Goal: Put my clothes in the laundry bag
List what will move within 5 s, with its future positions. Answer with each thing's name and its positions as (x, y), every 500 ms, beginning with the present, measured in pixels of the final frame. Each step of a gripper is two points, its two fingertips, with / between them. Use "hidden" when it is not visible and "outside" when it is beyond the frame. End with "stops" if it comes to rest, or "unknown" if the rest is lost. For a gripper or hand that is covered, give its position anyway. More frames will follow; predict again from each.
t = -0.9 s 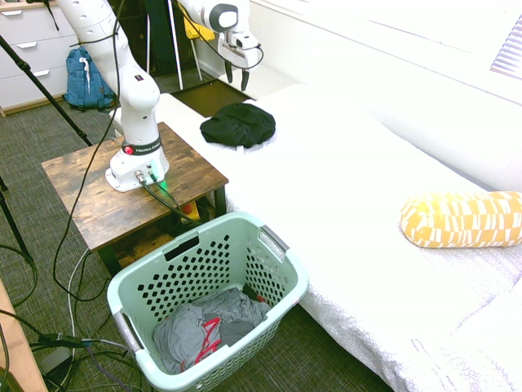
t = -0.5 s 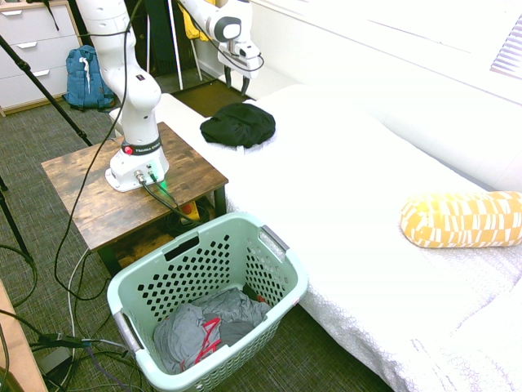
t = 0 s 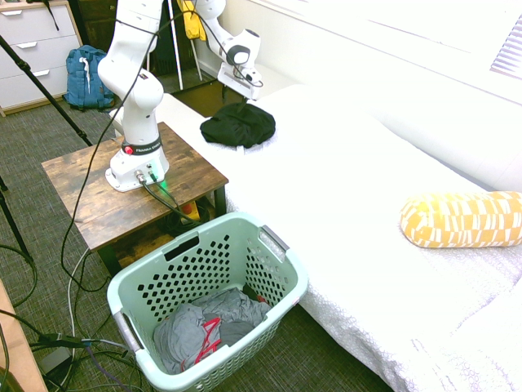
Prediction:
black garment: (239, 125) (239, 125) (239, 126) (240, 127) (241, 126) (243, 122) (247, 110) (265, 93) (252, 116) (208, 201) (189, 292)
robot gripper: (223, 100)/(241, 109) (222, 120)/(240, 128) (222, 125)/(240, 133) (227, 128)/(237, 133) (234, 121)/(237, 123) (240, 104)/(243, 106) (248, 81)/(251, 84) (264, 42)/(269, 44) (252, 54)/(258, 56) (208, 138)/(214, 143) (190, 181)/(200, 187)

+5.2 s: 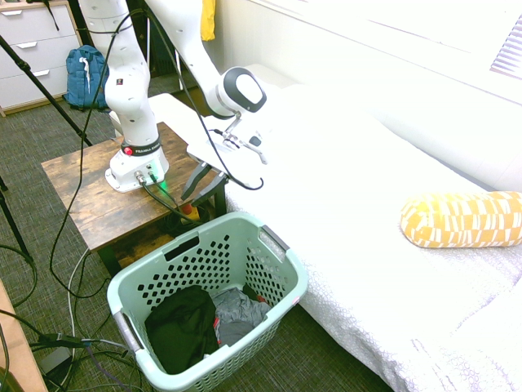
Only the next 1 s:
robot gripper: (183, 198)/(194, 205) (235, 170)/(254, 180) (308, 123)/(328, 128)

